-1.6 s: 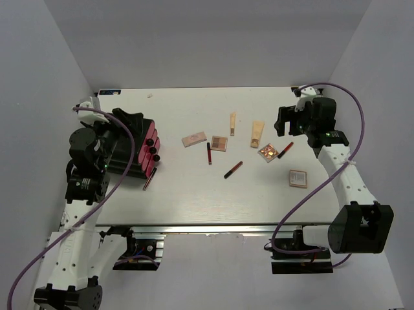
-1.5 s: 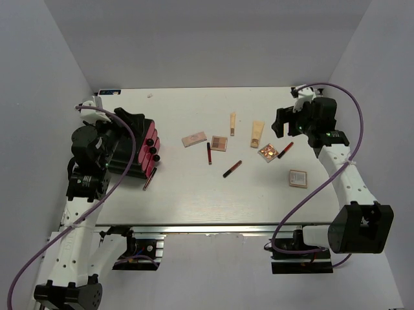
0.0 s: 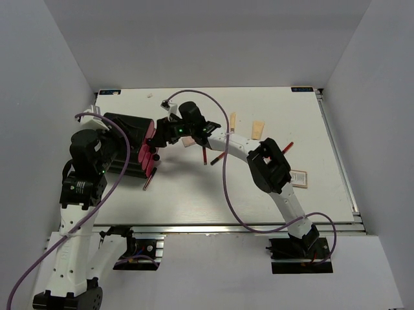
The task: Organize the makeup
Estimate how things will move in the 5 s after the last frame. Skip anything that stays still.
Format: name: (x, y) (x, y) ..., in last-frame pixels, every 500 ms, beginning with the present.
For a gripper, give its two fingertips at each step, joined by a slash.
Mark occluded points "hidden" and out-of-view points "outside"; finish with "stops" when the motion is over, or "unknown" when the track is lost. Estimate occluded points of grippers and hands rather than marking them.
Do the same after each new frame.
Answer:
pink drawer with black knob: (132, 139) (140, 140) (147, 142) (154, 143) stops
dark red lip gloss with black cap: (204, 154) (201, 154) (197, 155) (193, 155) stops
robot's left gripper: (127, 137)/(143, 129) (127, 139)/(143, 131) (131, 140)/(146, 132) (143, 138)/(156, 132) (150, 153)/(153, 152) (147, 174)/(152, 172) (171, 147)/(181, 147) (207, 125)/(223, 130) (207, 126)/(222, 129) (199, 96)/(217, 98) (190, 105)/(209, 106)
robot's right gripper: (149, 145)/(157, 140) (146, 142)/(151, 139) (149, 141)/(152, 139) (170, 148)/(173, 145) (174, 149)/(182, 142) (184, 151)/(191, 141) (229, 139)/(239, 129) (254, 134)/(269, 124) (256, 125)/(273, 126) (249, 133)/(263, 134) (254, 134)/(259, 135)

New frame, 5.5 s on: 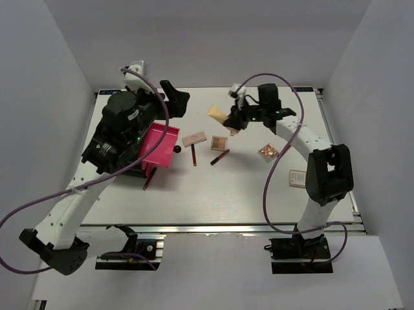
wide beige tube: (223, 119) (167, 142) (154, 147) (158, 148) hidden (161, 148) (161, 148) (161, 148) (162, 149) (162, 149) (166, 149)
slim beige tube: (233, 124) hidden (233, 124) (233, 124) (233, 124) (233, 124) hidden hidden (210, 93) hidden (162, 145)
robot's left gripper: (166, 94)/(188, 93) (150, 100)/(172, 98) (149, 104)/(171, 101) (178, 97)/(178, 97) (226, 114)/(240, 111) (227, 125)/(240, 124) (224, 127)/(233, 128) (228, 128)/(230, 128) (211, 104)/(214, 104) (162, 140)/(165, 140) (145, 139)/(160, 140)
robot's right gripper: (223, 124)/(224, 122) (172, 139)/(171, 135) (160, 146)/(154, 136) (175, 116)/(175, 115) (262, 123)/(274, 119) (272, 132)/(283, 131) (271, 132)/(282, 131) (270, 134)/(281, 134) (270, 136)/(279, 135) (259, 140)/(267, 139) (249, 147)/(260, 142)

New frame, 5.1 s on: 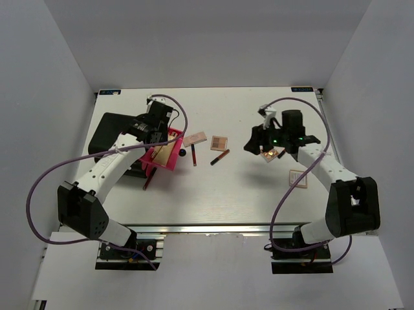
pink drawer with black knob: (161, 146) (161, 146) (159, 144) (138, 141) (132, 141) (132, 141) (133, 141) stops
pink drawer with black knob: (135, 147) (135, 147) (135, 147) (135, 148) (135, 150) (136, 150) (136, 150) (136, 151) (143, 152) (157, 155) (163, 156)
robot's left gripper: (147, 139)/(159, 139) (90, 125)/(106, 115) (94, 131)/(105, 121) (98, 128)/(108, 119) (100, 128)/(110, 119) (100, 128)/(110, 118) (101, 128)/(111, 118) (101, 129)/(111, 119) stops
robot's right gripper: (244, 147)/(251, 143) (195, 141)/(195, 141) (180, 145)/(180, 145) (159, 145)/(159, 145) (152, 149)/(153, 149) (155, 157)/(161, 149) (150, 157)/(156, 150) (150, 162)/(154, 156) (159, 162)/(162, 158) (171, 164)/(174, 161) (179, 166)/(183, 159)

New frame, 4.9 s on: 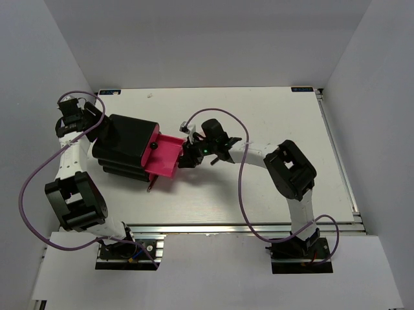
rectangular rose-gold palette: (194, 139) (194, 139) (194, 139) (194, 139) (194, 139) (194, 139) (194, 139) (195, 138) (191, 125) (185, 123) (172, 142)
robot's left gripper: (100, 131)/(110, 120) (99, 114)/(109, 105) (183, 88)/(184, 88) (200, 120)/(214, 122) (195, 126)/(206, 135) (197, 130)/(207, 140) (193, 133)/(202, 142) (195, 135)/(201, 141) (195, 117)/(203, 122) (186, 112)/(196, 115) (166, 139)/(177, 141)
robot's right gripper: (179, 165)/(181, 161) (183, 167)/(189, 157) (225, 161)/(225, 161) (242, 159)/(250, 150) (242, 162)/(249, 153) (242, 164)/(249, 154) (242, 164)/(249, 155) (242, 167)/(249, 158) stops

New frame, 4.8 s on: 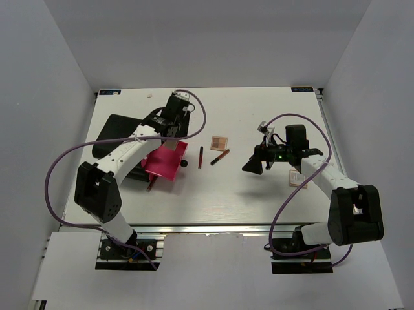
rectangular rose-gold palette: (173, 139) (171, 147) (174, 158) (175, 161) stops
square brown eyeshadow palette: (219, 143) (219, 143) (219, 143) (219, 143) (219, 143) (219, 143) (217, 143) (215, 140) (212, 135) (208, 130) (177, 146)
robot's left gripper: (171, 131)/(182, 132) (165, 142)/(176, 144) (164, 141)/(179, 143) (171, 118)/(186, 118) (154, 126)/(172, 123) (153, 130)/(171, 127) (154, 131)/(171, 128) (154, 131)/(171, 128) (153, 130)/(171, 126) (149, 124)/(167, 119) (143, 119)/(161, 115)
robot's right gripper: (242, 168)/(249, 159) (242, 167)/(249, 158) (237, 157)/(248, 149) (215, 134)/(231, 131) (213, 148)/(221, 135) (214, 151)/(214, 135) (216, 151)/(217, 135) (216, 149)/(217, 136) (214, 148)/(216, 136) (204, 135)/(206, 121) (163, 155)/(166, 140)

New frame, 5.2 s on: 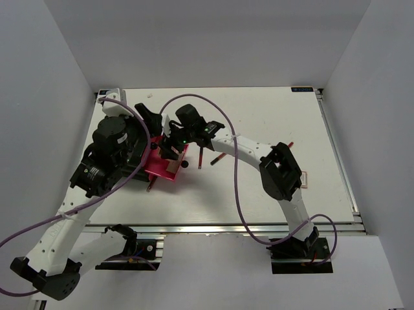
colorful glitter eyeshadow palette: hidden hidden (268, 152) (268, 152) (261, 152) (248, 151) (229, 150) (197, 152) (171, 154) stops
robot's left gripper: (142, 119)/(160, 115) (142, 117)/(159, 113) (191, 111)/(191, 111) (241, 147)/(253, 146) (220, 120)/(235, 118) (193, 120)/(211, 118) (155, 110)/(175, 105) (149, 116)/(169, 110) (142, 119)/(162, 112) (159, 116)/(159, 116) (167, 122)/(182, 120)
robot's right gripper: (162, 156)/(166, 143) (162, 157)/(168, 140) (227, 113)/(230, 110) (271, 142)/(286, 135) (263, 156)/(277, 148) (264, 153)/(275, 146) (224, 154)/(231, 144) (160, 158)/(166, 144) (164, 158)/(171, 143) (184, 137)/(184, 136) (280, 159)/(297, 153)

